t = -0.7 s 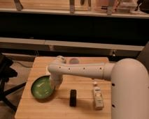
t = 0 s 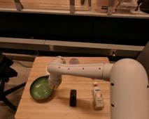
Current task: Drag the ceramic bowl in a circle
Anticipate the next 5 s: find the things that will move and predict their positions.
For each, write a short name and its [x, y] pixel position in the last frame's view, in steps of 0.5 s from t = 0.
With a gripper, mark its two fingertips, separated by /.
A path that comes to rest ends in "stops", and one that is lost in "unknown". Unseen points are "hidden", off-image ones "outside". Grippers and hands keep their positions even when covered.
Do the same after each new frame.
robot's right gripper: [55, 89]/[54, 89] [54, 90]/[53, 89] [55, 90]/[54, 90] [54, 90]/[53, 89] [54, 90]/[53, 90] [55, 89]/[54, 89] [54, 90]/[53, 89] [55, 89]/[54, 89] [56, 88]/[55, 88] [57, 87]/[56, 87] [57, 87]/[56, 87]

